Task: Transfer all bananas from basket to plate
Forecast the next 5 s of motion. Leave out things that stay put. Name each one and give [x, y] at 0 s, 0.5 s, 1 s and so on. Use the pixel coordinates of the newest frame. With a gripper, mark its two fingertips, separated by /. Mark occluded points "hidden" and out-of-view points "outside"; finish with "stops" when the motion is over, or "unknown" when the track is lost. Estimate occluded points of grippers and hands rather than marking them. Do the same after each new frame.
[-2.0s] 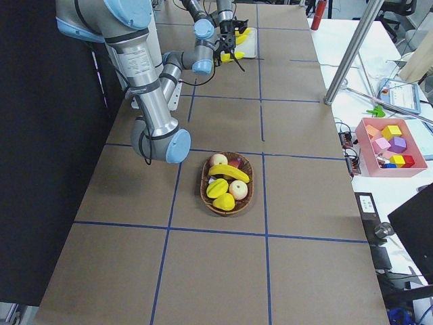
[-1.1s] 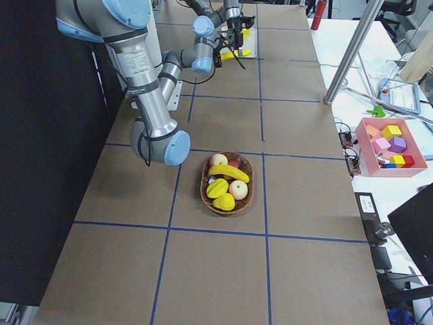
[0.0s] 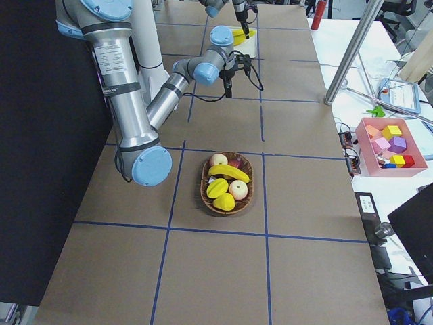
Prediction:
yellow banana: [242, 37] [242, 46] stops
yellow banana: [229, 172] [229, 172] [229, 172] [229, 172] [229, 172] [229, 172] [229, 169] [229, 163] [230, 139] [238, 101] [241, 74]
robot's left gripper: [245, 38]/[246, 40] [243, 34]/[246, 40] [243, 35]/[246, 40] [242, 35]/[245, 40] [243, 35]/[246, 40] [243, 36]/[246, 41] [243, 36]/[246, 41] [243, 36]/[246, 41] [244, 36]/[246, 40] [248, 43]/[252, 47] [244, 49]/[252, 46]
robot's right gripper: [228, 80]/[229, 96] [228, 94]/[231, 109] [226, 109]/[229, 124] [219, 135]/[223, 151] [226, 153]/[225, 170] [227, 162]/[225, 178] [226, 169]/[226, 176] [225, 159]/[225, 166] [227, 136]/[227, 144] [236, 95]/[237, 101] [233, 68]/[233, 75]

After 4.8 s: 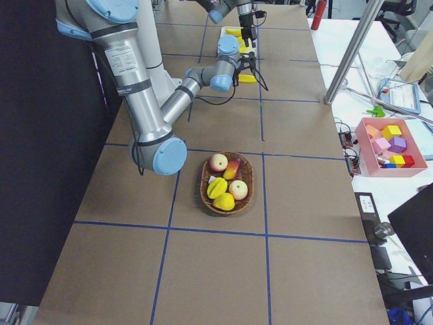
yellow banana: [242, 79] [239, 69] [237, 61] [237, 61] [237, 61] [239, 53] [240, 42] [240, 36] [237, 44] [240, 47] [244, 50]
robot's left gripper: [246, 48]/[252, 49] [239, 52]/[248, 48] [236, 60]/[245, 56] [236, 66]/[242, 64] [237, 67]/[240, 66] [243, 64]/[246, 63] [248, 50]/[250, 51] [243, 37]/[246, 38] [241, 35]/[245, 37] [242, 31]/[248, 35] [247, 19]/[250, 25]
robot's right gripper: [235, 77]/[236, 84] [230, 62]/[230, 69] [228, 59]/[229, 66] [228, 58]/[229, 65] [228, 57]/[229, 66] [227, 52]/[228, 69] [240, 60]/[240, 78] [243, 82]/[244, 100] [245, 89]/[245, 107] [247, 104]/[250, 121] [250, 128]/[257, 145]

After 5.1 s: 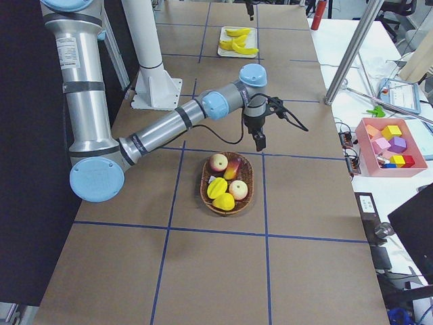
robot's left gripper: [247, 16]/[250, 22] outside/[248, 2] outside outside stops
robot's right gripper: [251, 132]/[259, 148] [248, 161]/[258, 179] [238, 186]/[246, 208] [237, 196]/[244, 219] [235, 200]/[239, 225] [228, 205]/[229, 230] [230, 205]/[230, 231] [231, 209]/[230, 234] stops

